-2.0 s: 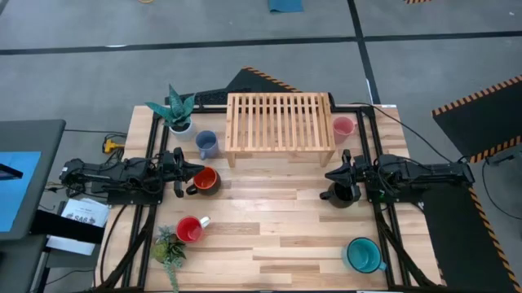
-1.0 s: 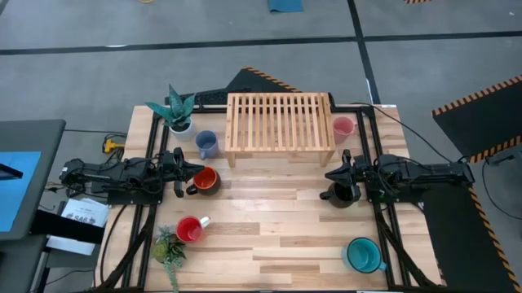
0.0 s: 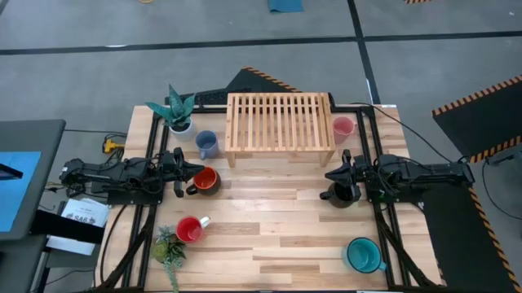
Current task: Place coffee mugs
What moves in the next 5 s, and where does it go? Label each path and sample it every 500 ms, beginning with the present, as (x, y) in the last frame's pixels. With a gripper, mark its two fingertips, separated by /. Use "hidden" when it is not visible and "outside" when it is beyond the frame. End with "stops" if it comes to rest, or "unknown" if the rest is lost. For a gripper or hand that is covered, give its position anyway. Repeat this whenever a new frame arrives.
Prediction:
black mug: (340, 195) (340, 195) (340, 195) (340, 195) (340, 195) (340, 195) (338, 196) (332, 174) (325, 112) (321, 101) (317, 100)
robot's right gripper: (326, 177)/(325, 175) (331, 159)/(331, 157) (329, 174)/(326, 163) (337, 195)/(342, 183) (339, 200)/(345, 188) (337, 204)/(343, 192) (344, 209)/(344, 208) (318, 216)/(317, 215) (319, 122)/(320, 121) (314, 115)/(315, 114) (312, 117)/(313, 115)

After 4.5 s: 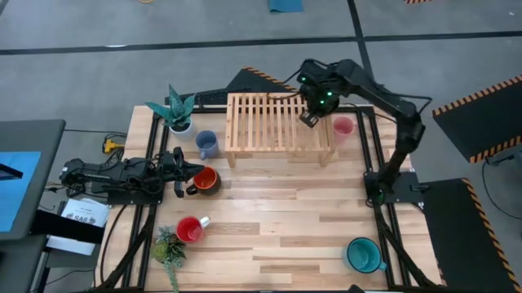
robot's right gripper: (314, 115)/(315, 114) (312, 117)/(313, 115) (309, 117)/(313, 112) (309, 117)/(315, 109) (307, 110)/(313, 102) (308, 110)/(314, 101) (307, 100)/(313, 91) (318, 105)/(324, 96) (338, 114)/(345, 105) (356, 105)/(365, 100) (358, 113)/(367, 108)

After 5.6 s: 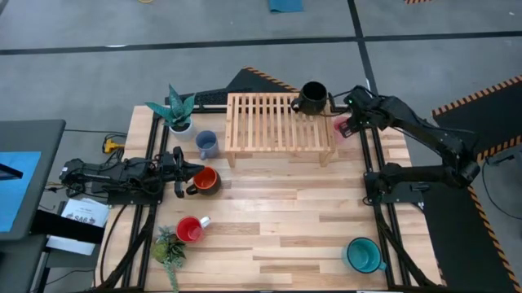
robot's right gripper: (352, 124)/(360, 120) (347, 114)/(356, 113) (346, 104)/(354, 104) (347, 94)/(355, 95) (344, 107)/(353, 106) (349, 127)/(355, 123) (345, 135)/(348, 128) (340, 137)/(342, 130) (344, 140)/(347, 133) (343, 141)/(344, 133) (340, 137)/(342, 132)

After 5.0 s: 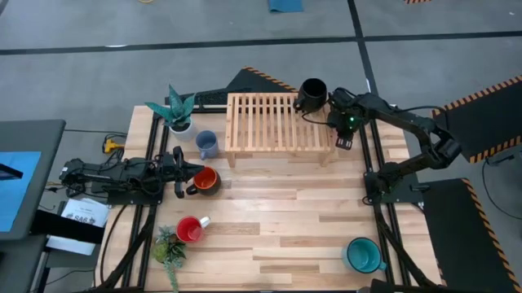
pink mug: (343, 129) (343, 129) (343, 130) (346, 128) (343, 122) (328, 126) (325, 123) stops
robot's right gripper: (340, 137)/(342, 132) (341, 136)/(341, 135) (345, 137)/(345, 137) (353, 134)/(353, 134) (353, 122)/(353, 122) (335, 132)/(335, 132) (327, 130)/(328, 130) (323, 130)/(323, 127) (321, 130)/(322, 125) (335, 126)/(339, 115) (342, 147)/(344, 137)

